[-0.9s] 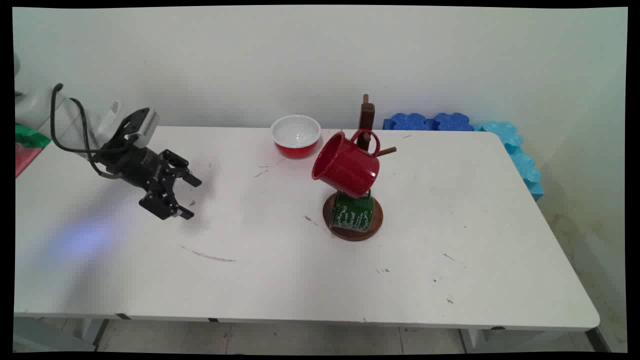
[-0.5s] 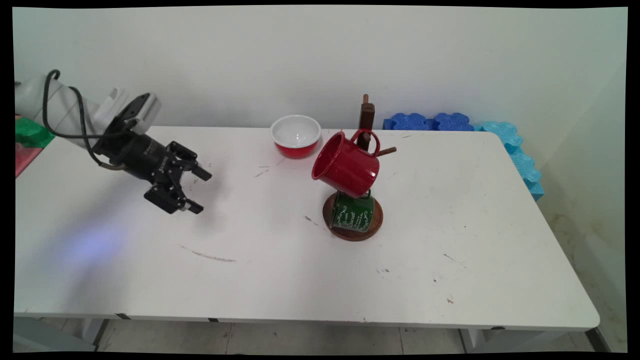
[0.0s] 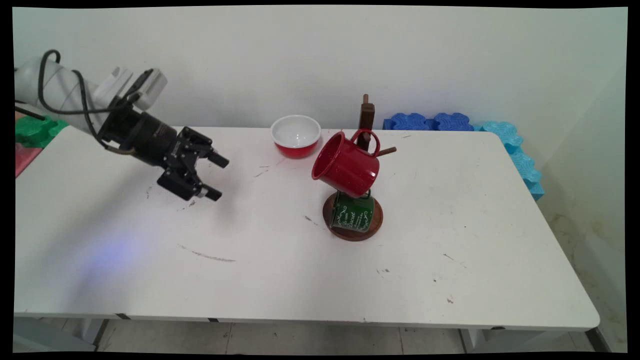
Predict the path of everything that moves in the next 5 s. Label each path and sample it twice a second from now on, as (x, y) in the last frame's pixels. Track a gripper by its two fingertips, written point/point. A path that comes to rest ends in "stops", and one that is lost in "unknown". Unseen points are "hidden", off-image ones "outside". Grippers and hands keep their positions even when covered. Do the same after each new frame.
black robot gripper: (227, 164)/(220, 197) (249, 147)/(242, 179) (268, 136)/(263, 168) (286, 132)/(282, 165) (306, 135)/(301, 170) (320, 144)/(314, 179) (334, 153)/(328, 181) (341, 161)/(338, 175) (342, 165)/(340, 174) (342, 168)/(340, 174) (339, 169)/(336, 177)

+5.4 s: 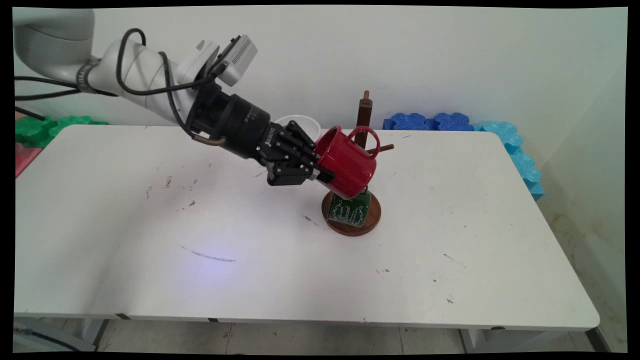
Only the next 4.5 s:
red mug: (346, 161) (318, 165) (290, 168) (263, 163) (257, 159) (257, 157) (263, 164) (265, 170) (265, 174) (265, 178)
black robot gripper: (336, 171)/(333, 179) (307, 175)/(304, 183) (278, 178)/(275, 186) (255, 174)/(251, 181) (250, 170)/(246, 177) (252, 168)/(248, 174) (258, 174)/(254, 180) (261, 176)/(256, 187) (263, 175)/(255, 195) (265, 174)/(254, 203)

